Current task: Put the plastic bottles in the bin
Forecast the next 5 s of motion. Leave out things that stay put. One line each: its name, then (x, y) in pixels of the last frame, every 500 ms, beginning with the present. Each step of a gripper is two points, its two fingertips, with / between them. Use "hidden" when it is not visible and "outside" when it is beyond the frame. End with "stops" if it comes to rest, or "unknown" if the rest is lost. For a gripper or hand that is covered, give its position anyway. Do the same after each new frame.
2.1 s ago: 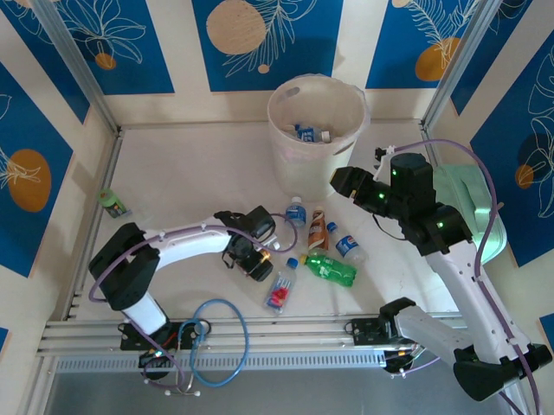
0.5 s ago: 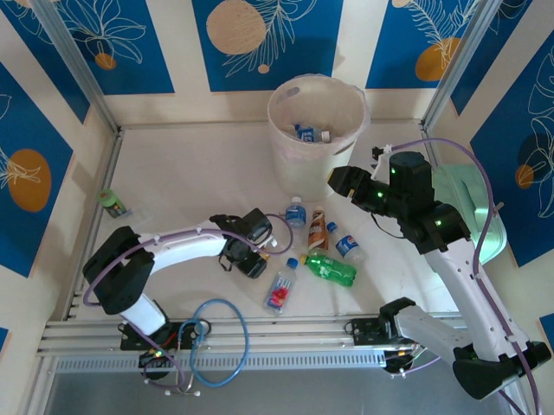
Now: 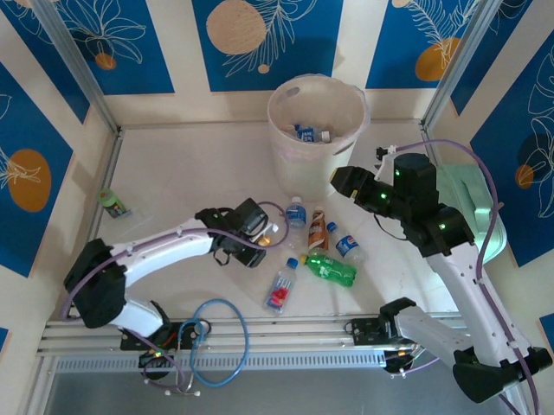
orange drink bottle with white cap: (261, 244) (279, 132) (291, 109) (310, 122) (322, 136) stops
clear bottle with red flower label: (281, 287) (281, 287) (281, 287) (281, 287) (281, 287) (281, 287) (281, 287) (279, 287) (277, 284) (283, 261) (287, 259)
robot's left gripper: (243, 246)/(256, 257) (259, 140)/(279, 150) (285, 116)/(303, 122) (285, 109)/(315, 115) (236, 150)/(266, 159) (251, 248)/(276, 262) (267, 269)/(291, 290) (265, 281)/(284, 298) (268, 283)/(282, 296) (273, 264)/(287, 276) (278, 236)/(294, 248)
robot's right gripper: (334, 176)/(348, 184) (347, 175)/(360, 184) (333, 203)/(347, 210) (331, 204)/(345, 213) (334, 194)/(348, 202) (332, 193)/(347, 201) (337, 193)/(352, 201) (344, 190)/(358, 200) (346, 190)/(359, 200) (345, 188)/(358, 199) (316, 199)/(329, 207)

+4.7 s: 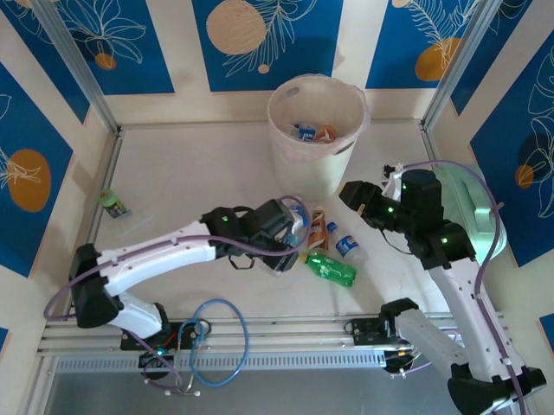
clear bottle with red flower label: (287, 246) (287, 268) (286, 280) (285, 291) (284, 303) (286, 270) (287, 241) (287, 228) (288, 226) (293, 224) (309, 158)
robot's left gripper: (275, 246)/(290, 258) (278, 236)/(295, 248) (256, 253)/(282, 272) (266, 283)/(287, 304) (271, 286)/(287, 312) (273, 286)/(280, 300) (278, 231)/(291, 243) (280, 223)/(293, 234) (282, 223)/(295, 234) (278, 217)/(300, 233) (240, 190)/(268, 201)
robot's right gripper: (340, 191)/(352, 201) (308, 200)/(321, 208) (315, 209)/(330, 217) (329, 213)/(344, 222) (345, 211)/(359, 222) (354, 204)/(367, 217) (336, 200)/(347, 210) (305, 192)/(319, 198) (294, 192)/(306, 196) (297, 191)/(303, 192) (327, 126)/(333, 130)

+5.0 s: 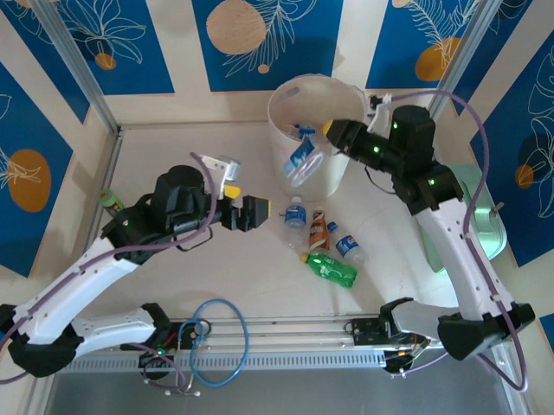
clear bottle with red flower label: (309, 158) (309, 120) (312, 111) (319, 115) (326, 114) (326, 114) (326, 114) (326, 114) (326, 114) (326, 114) hidden
blue-label water bottle with white cap: (295, 221) (295, 221) (295, 221) (295, 221) (295, 221) (295, 221) (295, 221) (295, 221) (295, 221) hidden (313, 95)
robot's left gripper: (240, 190)/(269, 201) (226, 199)/(256, 205) (212, 206)/(245, 206) (205, 211)/(236, 208) (205, 221)/(234, 217) (215, 228)/(241, 222) (208, 232)/(234, 225) (206, 232)/(233, 224) stops
robot's right gripper: (327, 128)/(333, 131) (338, 65)/(343, 71) (330, 58)/(343, 68) (326, 138)/(345, 140) (320, 250)/(344, 250) (299, 240)/(320, 240) (281, 227)/(305, 230) (286, 231)/(307, 233) (287, 231)/(303, 232) (267, 232)/(284, 231) (298, 136)/(315, 140)

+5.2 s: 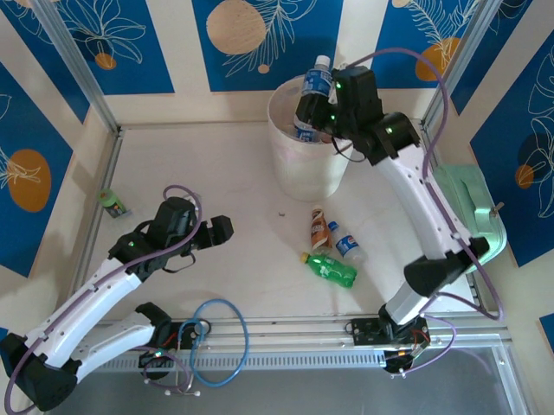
blue-label water bottle with white cap: (313, 95) (306, 92) (300, 108) stops
brown coffee bottle: (320, 232) (320, 232) (320, 232) (320, 232) (320, 232) (319, 232) (318, 231) (313, 234) (314, 184) (321, 97) (301, 97)
robot's right gripper: (303, 108)/(319, 113) (299, 95)/(324, 104) (302, 155)/(329, 156) (318, 241)/(345, 242) (316, 242)/(338, 244) (311, 237)/(332, 238) (309, 240)/(328, 241) (306, 246)/(321, 245) (286, 232)/(302, 230) (310, 119)/(326, 121) (295, 104)/(316, 103)

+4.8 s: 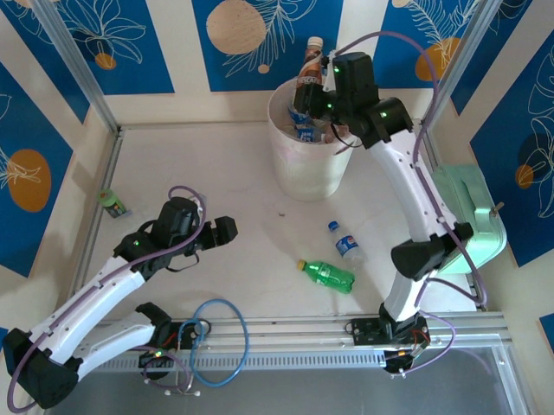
brown coffee bottle: (309, 80) (288, 124) stops
green bottle with yellow cap: (327, 275) (327, 277) (327, 277) (327, 277) (327, 279) (326, 283) (323, 284) (315, 265) (314, 226) (323, 136) (327, 107)
robot's right gripper: (300, 98)/(315, 100) (294, 108)/(320, 105) (306, 189)/(335, 183) (310, 261)/(340, 256) (305, 275)/(333, 266) (308, 280)/(333, 270) (307, 275)/(326, 269) (301, 249)/(318, 247) (306, 219)/(321, 221) (325, 116)/(339, 120) (334, 69)/(348, 77)

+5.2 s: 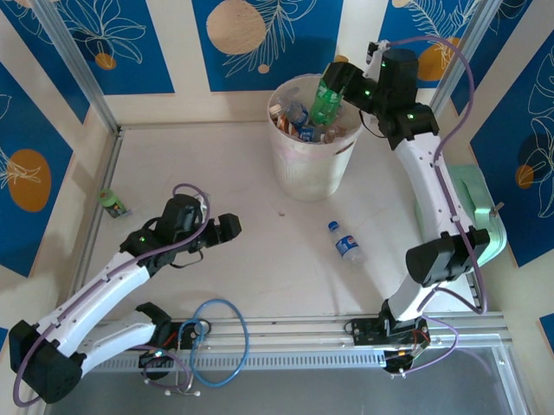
green bottle with yellow cap: (328, 95) (322, 125) stops
clear Pepsi bottle with blue cap: (347, 245) (347, 245) (347, 245) (347, 245) (347, 244) (346, 243) (346, 241) (348, 238) (347, 223) (336, 164) (325, 105)
robot's right gripper: (328, 73)/(344, 82) (325, 77)/(347, 88) (325, 199)/(353, 201) (341, 239)/(370, 247) (340, 248)/(368, 255) (336, 249)/(360, 255) (337, 251)/(358, 256) (337, 248)/(355, 252) (339, 246)/(357, 251) (336, 214)/(352, 217) (314, 118)/(329, 126)

